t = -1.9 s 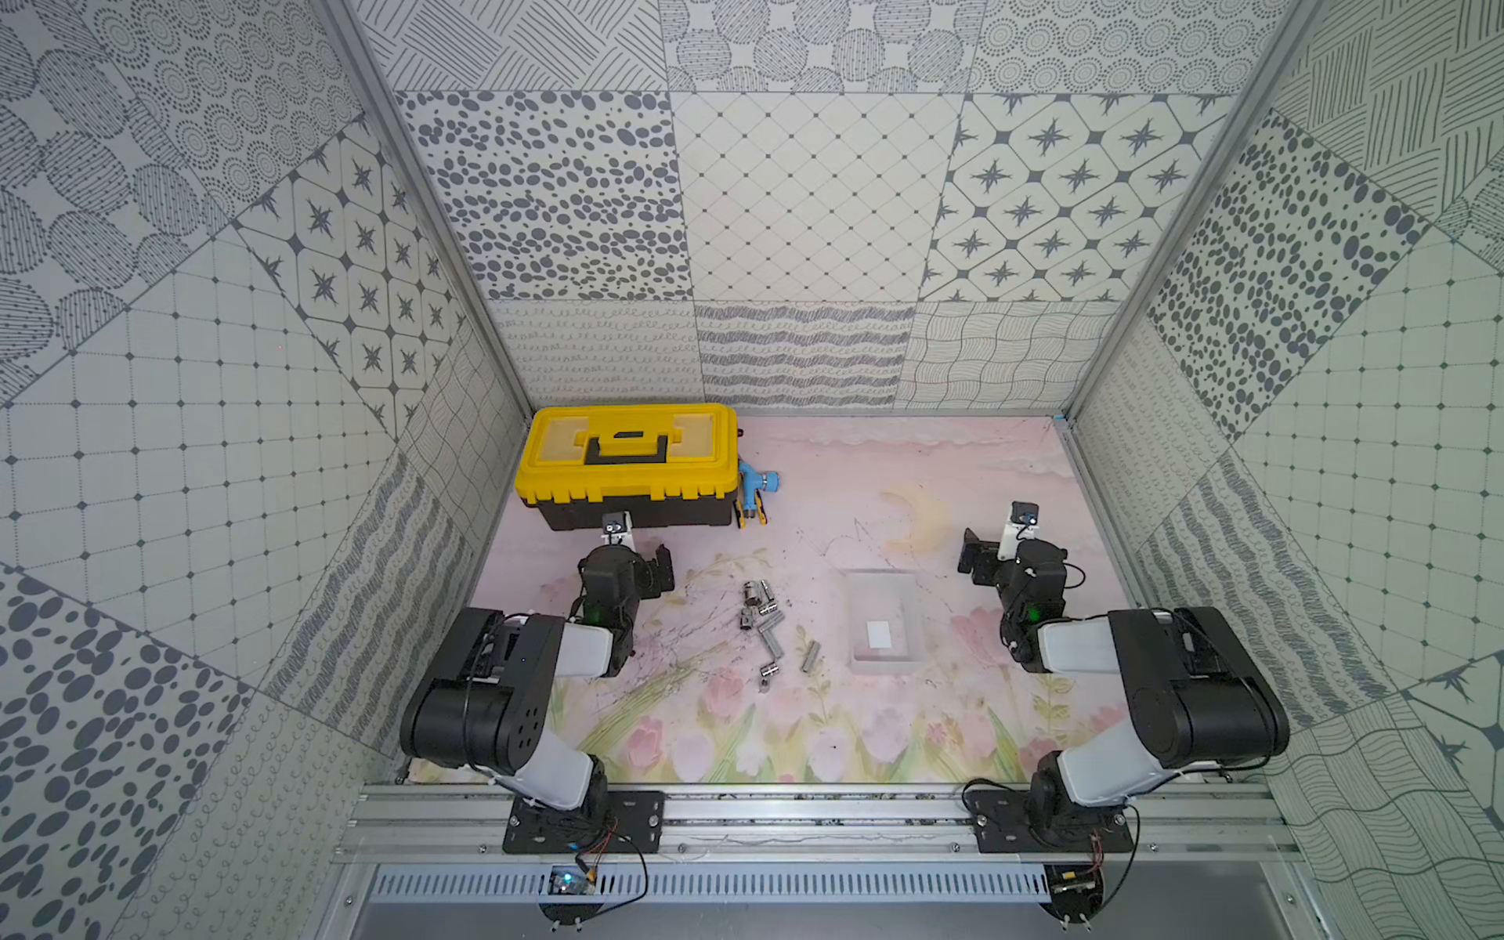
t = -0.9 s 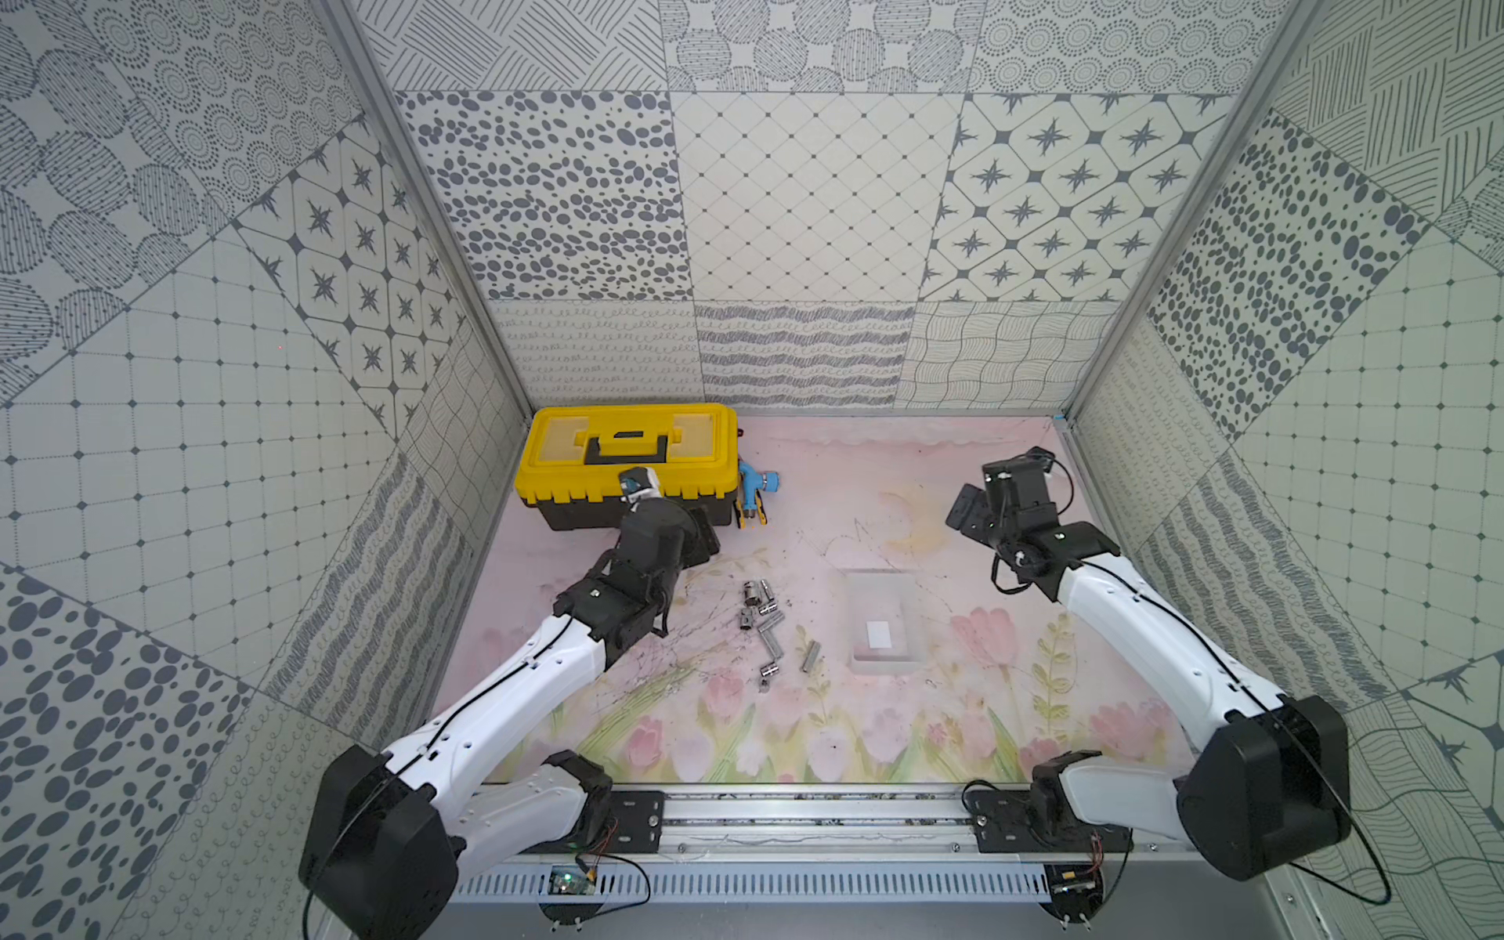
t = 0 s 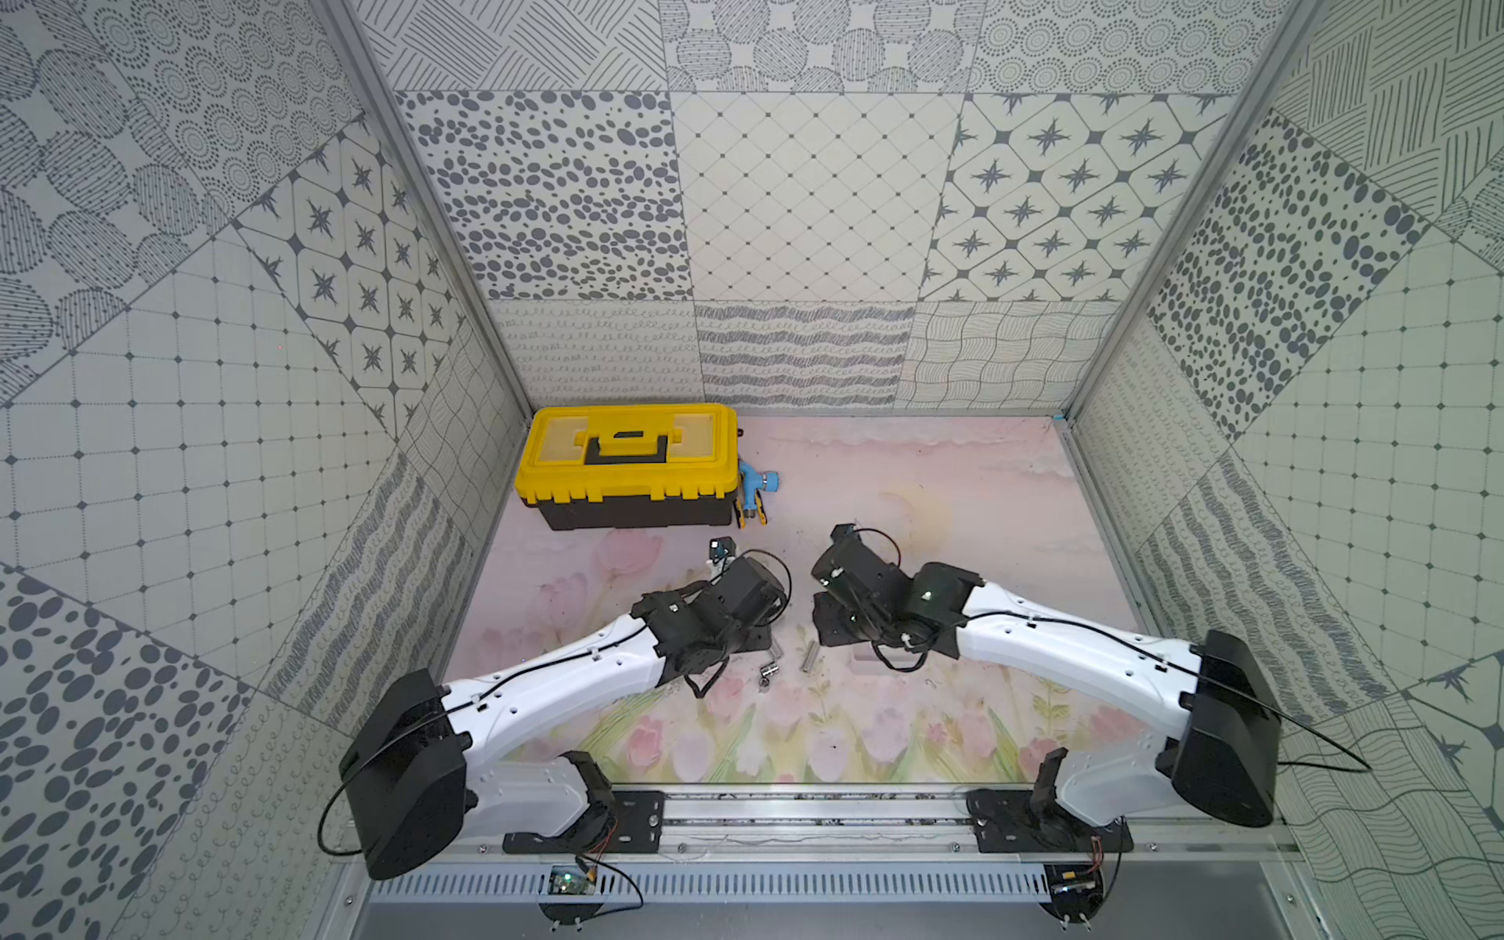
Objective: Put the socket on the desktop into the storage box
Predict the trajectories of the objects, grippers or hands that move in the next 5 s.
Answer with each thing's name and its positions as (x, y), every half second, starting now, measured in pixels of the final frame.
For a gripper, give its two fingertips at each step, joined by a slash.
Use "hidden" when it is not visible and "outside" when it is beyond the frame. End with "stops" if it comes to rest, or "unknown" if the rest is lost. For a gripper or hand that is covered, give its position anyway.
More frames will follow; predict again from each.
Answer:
long silver socket: (811, 656) hidden hidden hidden hidden (834, 585) (819, 597) (824, 597) (830, 592) (840, 587) (874, 599)
robot's left gripper: (740, 615)/(765, 612) (701, 610)/(726, 601) (703, 618)/(732, 607) (707, 618)/(736, 607) (716, 603)/(747, 592) (787, 575)/(808, 568) (817, 579)/(827, 576) (821, 578)/(825, 577) (829, 574)/(832, 572) (831, 575)/(834, 573) (806, 575)/(825, 568)
robot's right gripper: (815, 616)/(848, 612) (792, 650)/(819, 647) (797, 662)/(821, 660) (800, 664)/(814, 663) (799, 644)/(808, 642) (833, 595)/(841, 593) (814, 608)/(820, 605) (817, 594)/(831, 592) (828, 591)/(831, 592) (830, 595)/(831, 595) (874, 605)/(882, 605)

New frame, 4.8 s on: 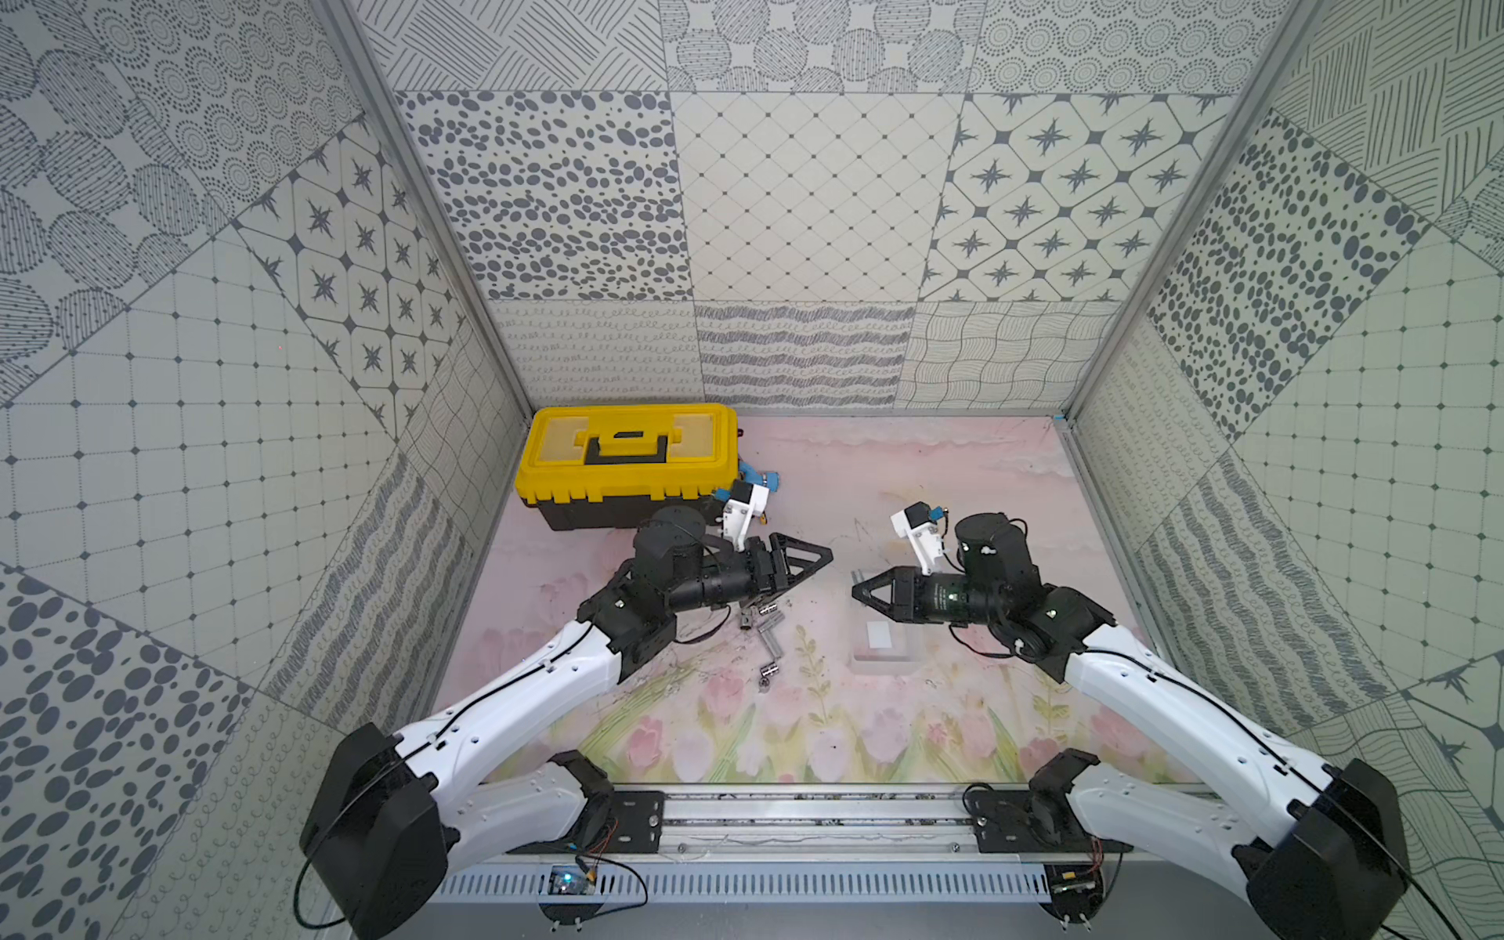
robot's left gripper: (812, 565)/(827, 558) (818, 609)/(843, 604) (817, 623)/(842, 618) (816, 624)/(841, 619) (816, 625)/(841, 620) (813, 624)/(838, 619) (773, 596)/(800, 588) (733, 620)/(760, 611) (740, 659)/(765, 656) (747, 684)/(770, 685) (761, 677)/(781, 678)
robot's right gripper: (852, 594)/(858, 594) (894, 619)/(904, 618) (896, 619)/(906, 618) (892, 615)/(902, 615) (890, 617)/(901, 617) (880, 618)/(904, 616) (870, 602)/(893, 599) (840, 617)/(861, 613) stops

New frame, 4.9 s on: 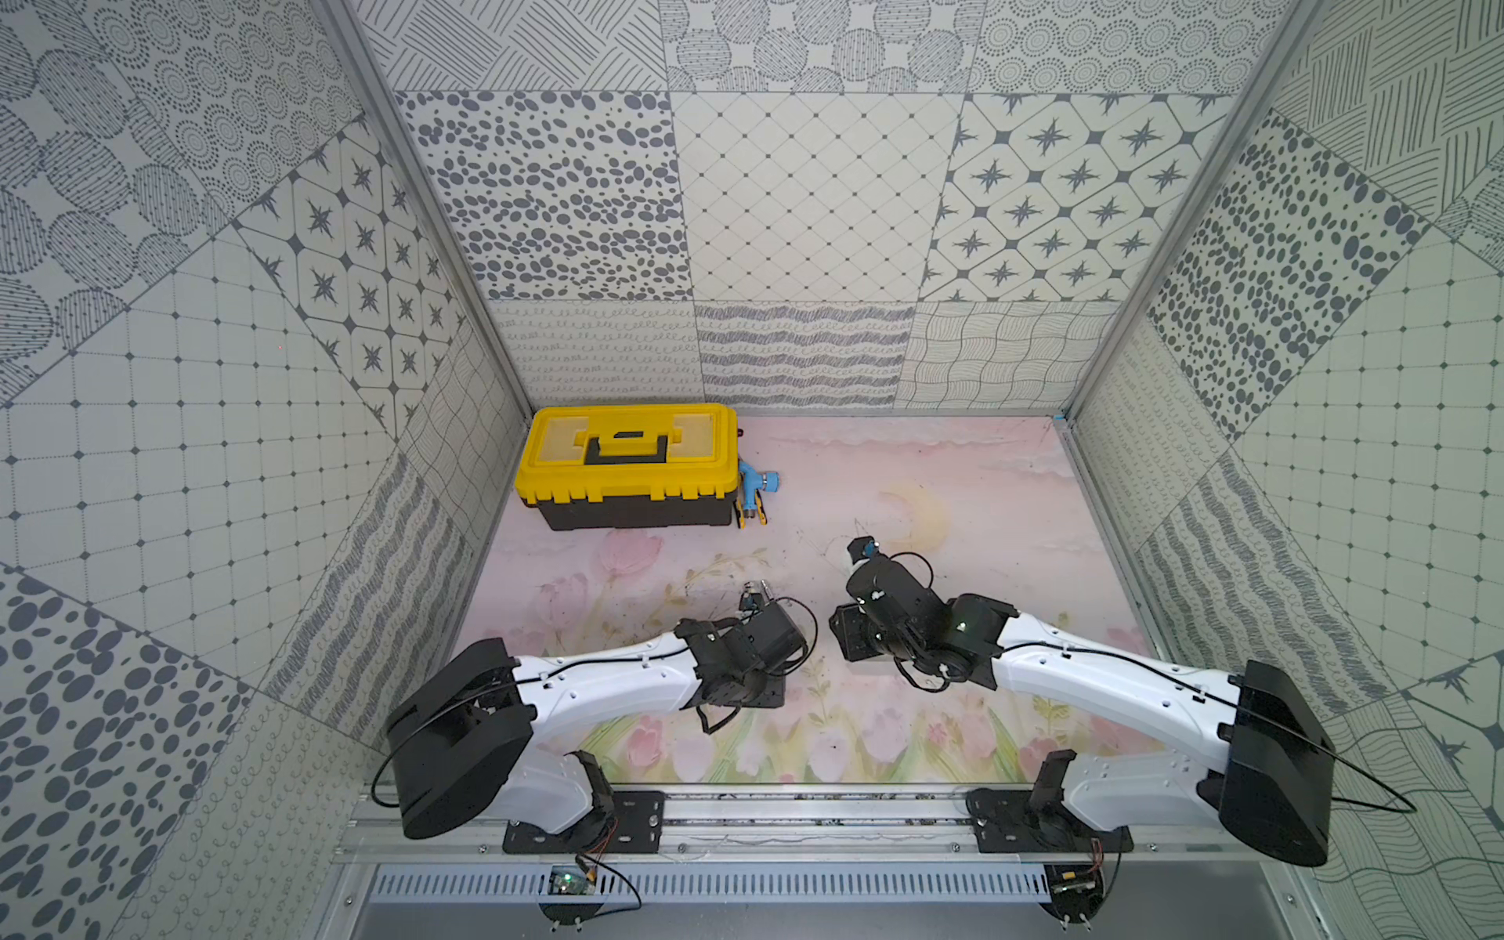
small silver socket: hidden hidden hidden hidden hidden (820, 604) (832, 609) (830, 610) (830, 611) (830, 616) (862, 602)
robot's left gripper: (759, 678)/(780, 678) (765, 674)/(780, 674) (768, 669)/(778, 669) (761, 667)/(772, 668) (757, 597)/(766, 595) (810, 594)/(815, 591) (823, 602)/(828, 599) (825, 607)/(829, 604) (824, 609)/(828, 606) (825, 610)/(829, 607) (797, 586)/(814, 580)
robot's right gripper: (830, 623)/(852, 618) (830, 623)/(852, 619) (830, 623)/(852, 618) (804, 648)/(826, 639) (807, 640)/(841, 622) (846, 611)/(866, 603) (828, 625)/(842, 616) (820, 626)/(831, 618) (823, 624)/(829, 619) (824, 626)/(829, 622) (861, 612)/(869, 609)

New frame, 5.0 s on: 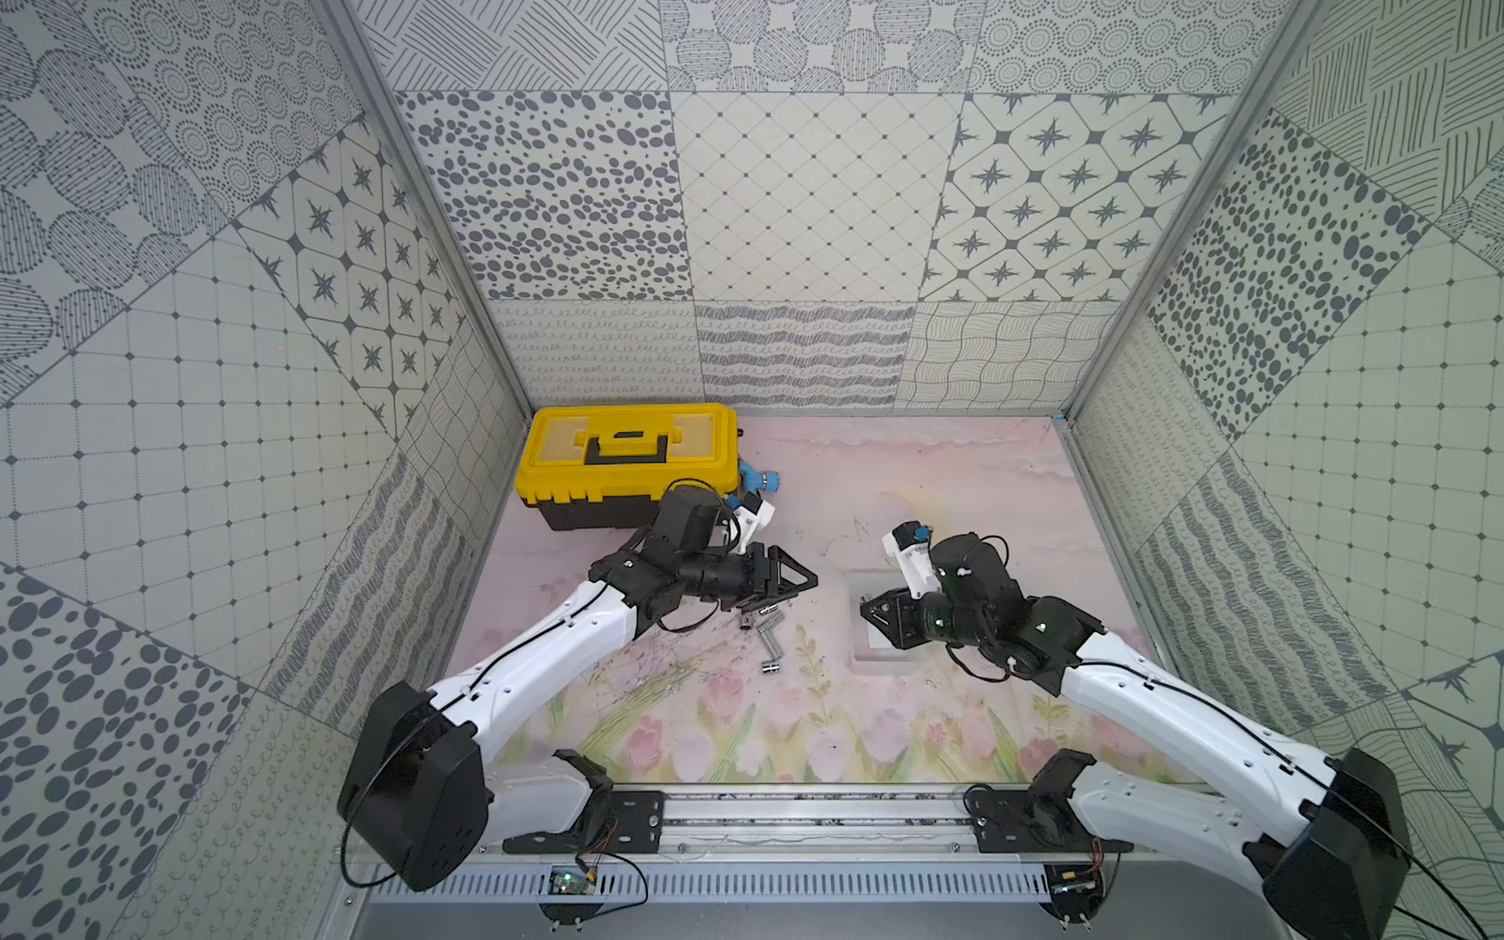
robot's left gripper: (797, 586)/(814, 580) (762, 606)/(782, 602) (753, 627)/(777, 626) (752, 635)/(777, 636) (723, 632)/(748, 629) (705, 626)/(730, 620) (695, 631)/(719, 625) (694, 634)/(718, 628) (696, 634)/(720, 627) (707, 594)/(736, 585) (766, 585)/(787, 575)
robot's right gripper: (861, 612)/(869, 609) (876, 625)/(887, 624) (874, 626)/(891, 624) (847, 624)/(877, 617) (801, 614)/(825, 606) (768, 585)/(786, 579) (759, 583)/(775, 578) (764, 593)/(776, 588) (771, 587)/(778, 585) (782, 561)/(789, 559) (792, 601)/(798, 598)

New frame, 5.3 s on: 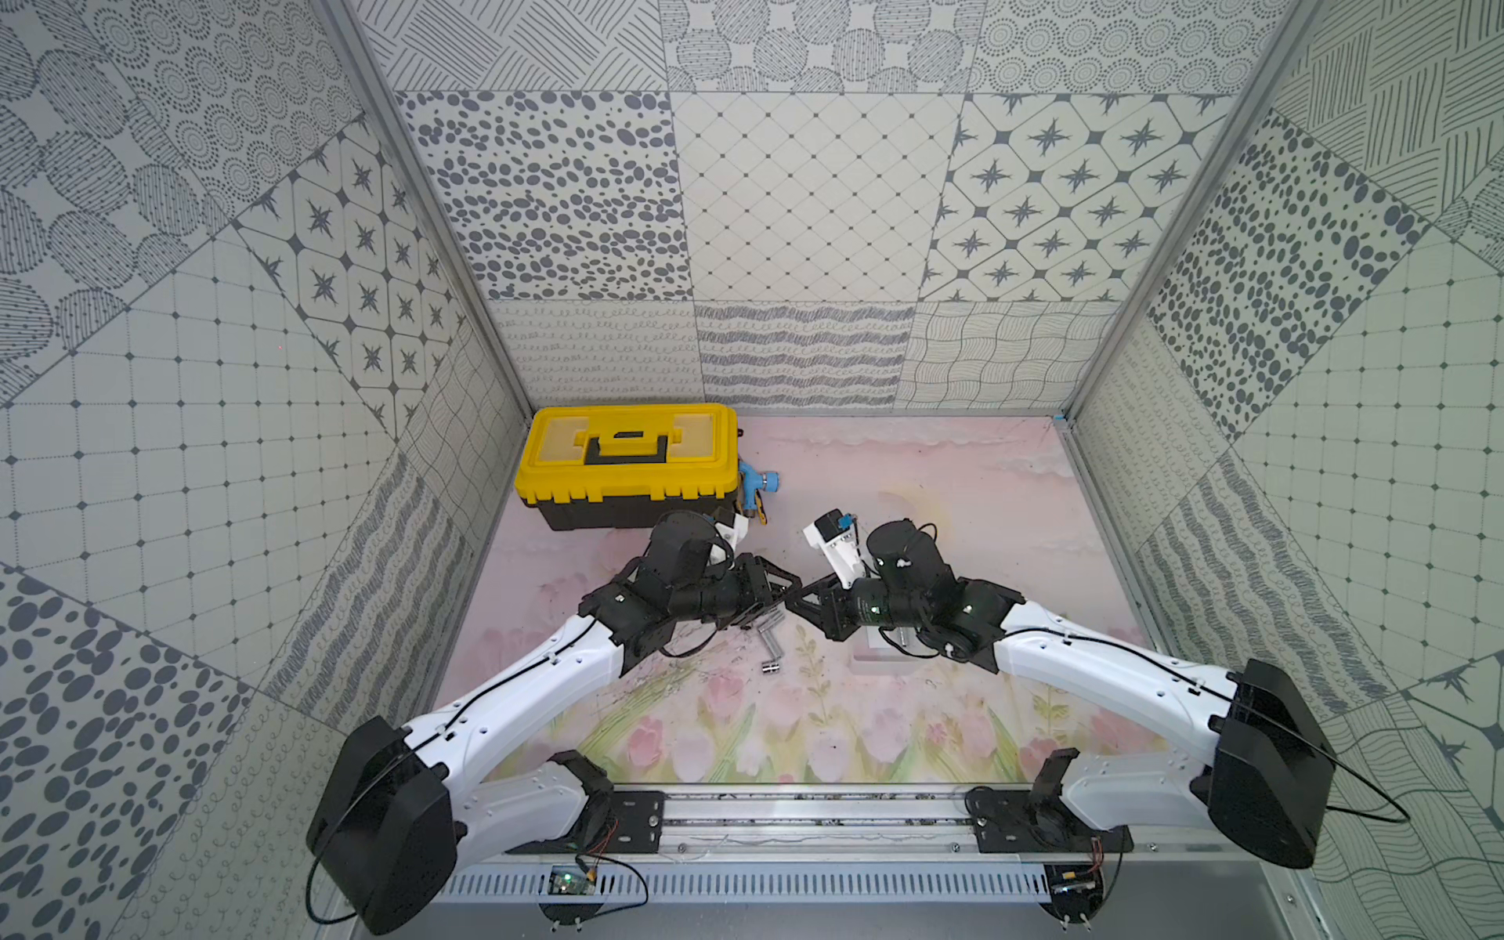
slim silver socket: (785, 595) (791, 596) (800, 600) (810, 602) (838, 604) (890, 616) hidden hidden hidden hidden hidden
robot's left gripper: (786, 587)/(798, 579) (791, 585)/(794, 583) (803, 585)/(805, 583) (810, 587)/(813, 585) (802, 582)/(816, 573) (784, 588)/(802, 582) (765, 601)/(786, 596) (749, 606)/(774, 601) (736, 613)/(763, 607) (707, 622)/(733, 613) (702, 630)/(727, 620)
robot's right gripper: (786, 603)/(791, 600) (787, 603)/(793, 599) (805, 615)/(814, 613) (808, 608)/(809, 608) (836, 609)/(839, 608) (900, 619)/(905, 619) (884, 638)/(890, 638) (869, 622)/(883, 622) (844, 623)/(869, 618) (777, 638)/(803, 630) (753, 668)/(784, 655)

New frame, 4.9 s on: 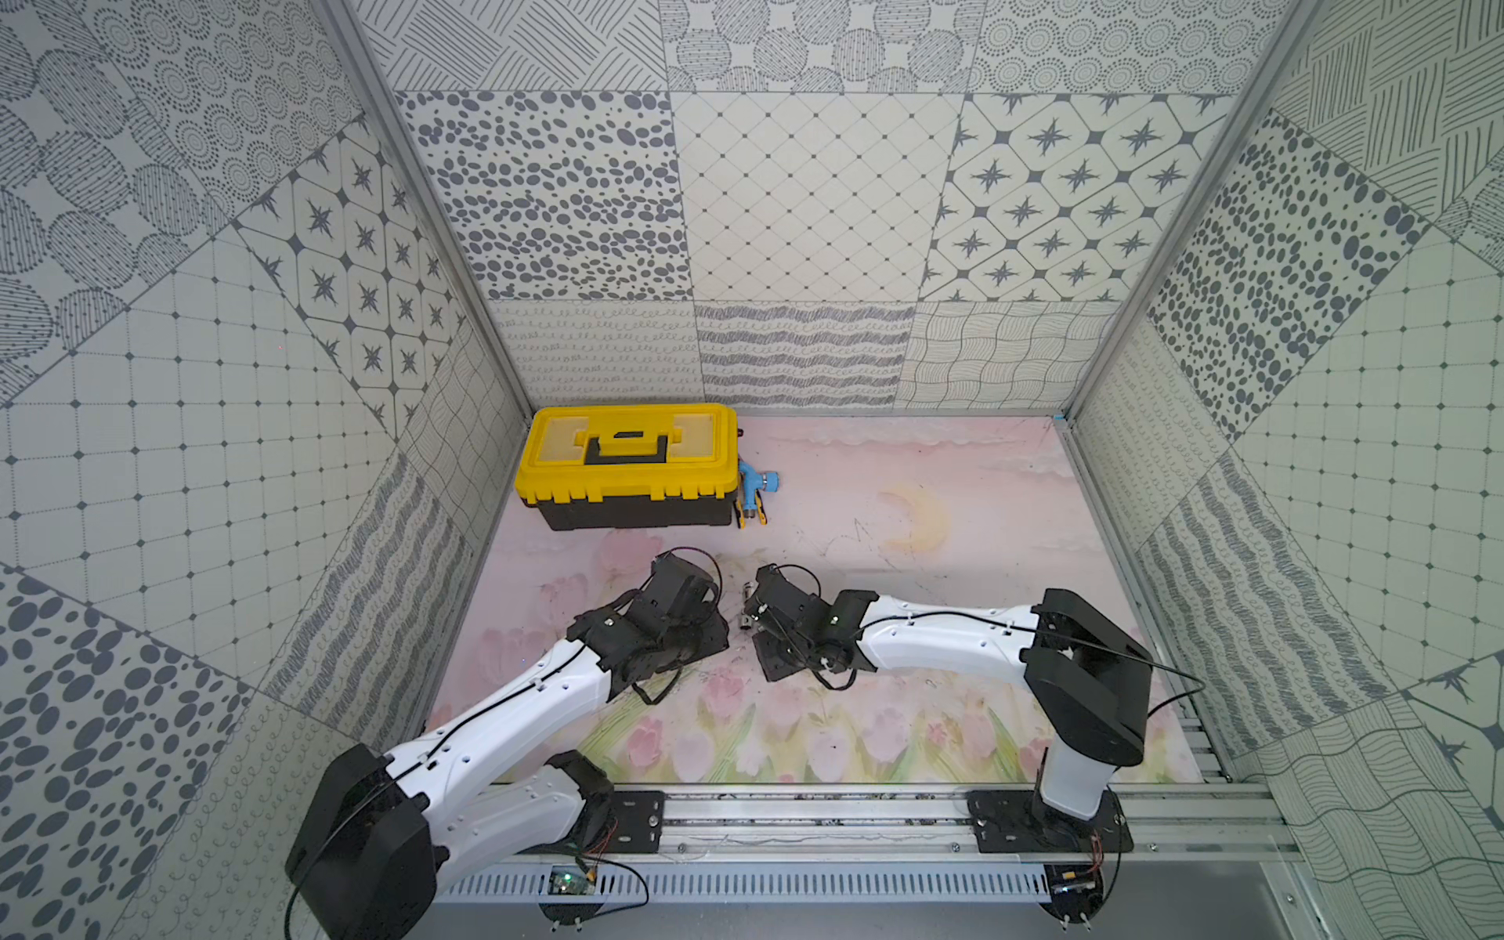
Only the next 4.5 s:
robot's left gripper: (702, 630)/(728, 620) (702, 631)/(727, 621) (701, 635)/(726, 624) (702, 636)/(727, 626) (704, 636)/(729, 626) (725, 628)/(748, 619) (765, 622)/(787, 616) (790, 628)/(812, 624) (793, 628)/(816, 624) (784, 617)/(807, 613)
robot's right gripper: (759, 657)/(787, 645) (759, 678)/(790, 666) (759, 677)/(786, 667) (761, 673)/(777, 668) (767, 676)/(783, 670) (849, 599)/(864, 599) (897, 607)/(909, 611) (887, 629)/(901, 631) (896, 620)/(912, 621) (877, 617)/(909, 616)

